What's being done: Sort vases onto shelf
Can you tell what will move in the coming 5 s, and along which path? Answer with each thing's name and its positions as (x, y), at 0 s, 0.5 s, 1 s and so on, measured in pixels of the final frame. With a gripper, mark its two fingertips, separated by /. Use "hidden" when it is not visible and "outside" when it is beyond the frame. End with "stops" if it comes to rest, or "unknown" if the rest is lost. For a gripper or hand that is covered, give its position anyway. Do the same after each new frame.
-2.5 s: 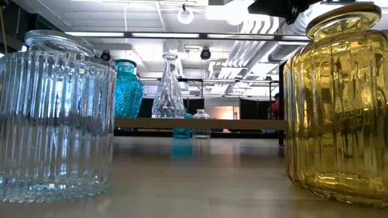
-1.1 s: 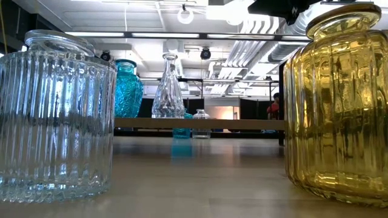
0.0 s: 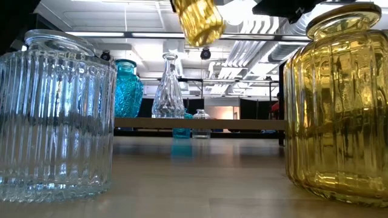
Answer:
amber ribbed glass vase: (198, 15) (199, 54) (201, 73) (203, 82) (199, 85) stops
robot's left gripper: outside (189, 34)/(189, 34) (192, 52)/(192, 52) (196, 59)/(196, 59) (195, 64)/(196, 59) (193, 62)/(194, 55) (196, 43)/(196, 37) outside outside outside outside
robot's right gripper: (252, 10)/(252, 10) (255, 5)/(255, 5) (255, 5)/(255, 5) (255, 5)/(255, 5) (256, 6)/(256, 6) (256, 6)/(256, 6) (256, 6)/(256, 6) (256, 7)/(256, 7) (256, 6)/(256, 7) (232, 16)/(233, 23) (185, 40)/(197, 53)

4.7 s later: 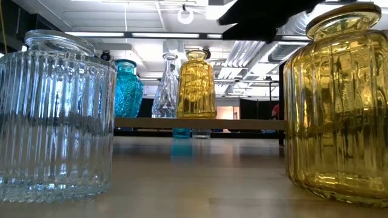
amber ribbed glass vase: (197, 85) (197, 85) (197, 86) (198, 90) (206, 93) (212, 94) stops
robot's right gripper: (216, 23)/(220, 37) (186, 49)/(201, 58) (187, 62)/(197, 68) (189, 71)/(195, 73) (203, 76)/(210, 78) (203, 78)/(210, 80) (202, 81)/(212, 83) (203, 80)/(213, 82) (202, 81)/(215, 82) (199, 78)/(211, 80) (196, 75)/(208, 77)

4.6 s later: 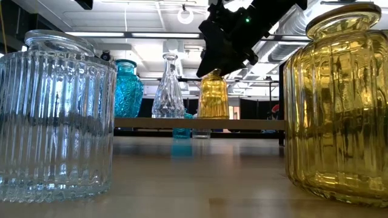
robot's left gripper: outside outside outside outside (136, 20)/(136, 20) (132, 59)/(132, 59) (113, 75)/(115, 76) (91, 85)/(94, 85) (87, 91)/(91, 92) stops
robot's right gripper: (198, 77)/(210, 79) (195, 73)/(207, 76) (186, 46)/(198, 49) (242, 29)/(244, 28) (241, 26)/(242, 26) (243, 46)/(243, 46) (243, 53)/(243, 53) stops

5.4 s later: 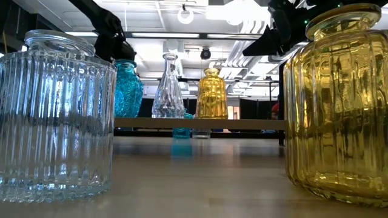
smooth clear glass vase: hidden hidden (118, 44) (135, 29) (167, 11) (188, 22) (190, 58) (190, 75) (189, 77) stops
robot's left gripper: (84, 96)/(86, 97) (84, 84)/(84, 84) (101, 45)/(101, 45) (115, 4)/(115, 4) outside outside (174, 30)/(174, 30) (174, 45)/(174, 45) (178, 48)/(171, 46) (185, 30)/(178, 27) outside
robot's right gripper: (243, 54)/(243, 54) (243, 53)/(243, 53) (242, 51)/(242, 51) (240, 35)/(240, 35) (240, 29)/(240, 29) (241, 29)/(241, 29) (241, 29)/(241, 29) (241, 30)/(241, 30) (241, 30)/(241, 30) (241, 29)/(241, 30) (241, 30)/(241, 34)

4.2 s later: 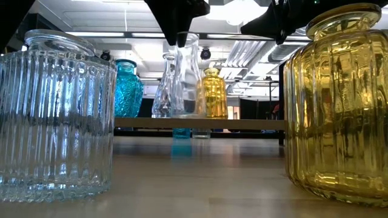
smooth clear glass vase: (188, 76) (187, 76) (186, 76) (185, 76) (185, 76) (185, 76) (188, 76) (215, 74) (247, 70) (253, 82) (254, 87)
robot's left gripper: (179, 47)/(171, 45) (183, 11)/(177, 8) outside outside outside outside stops
robot's right gripper: (241, 30)/(241, 30) (241, 29)/(241, 31) (240, 29)/(241, 34) (214, 25)/(215, 34) (176, 16)/(187, 36) (169, 39)/(184, 54) (171, 44)/(179, 52) outside/(208, 8) (232, 45)/(241, 48) (238, 57)/(248, 60) (239, 62)/(249, 65)

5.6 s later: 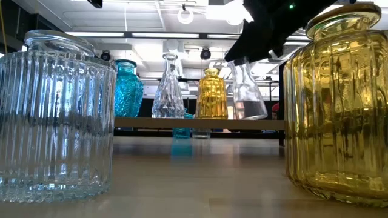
smooth clear glass vase: (246, 88) (248, 87) (249, 86) (252, 86) (255, 87) (258, 87) stops
robot's left gripper: outside outside outside outside outside outside outside outside outside (141, 9)/(141, 9) (136, 7)/(136, 7)
robot's right gripper: (226, 61)/(232, 64) (225, 64)/(230, 68) (234, 62)/(239, 66) (243, 64)/(248, 67) (246, 69)/(251, 73) (248, 63)/(253, 67) (248, 39)/(252, 45) (262, 25)/(264, 31) (272, 16)/(272, 19) (257, 35)/(257, 35) (237, 46)/(237, 46)

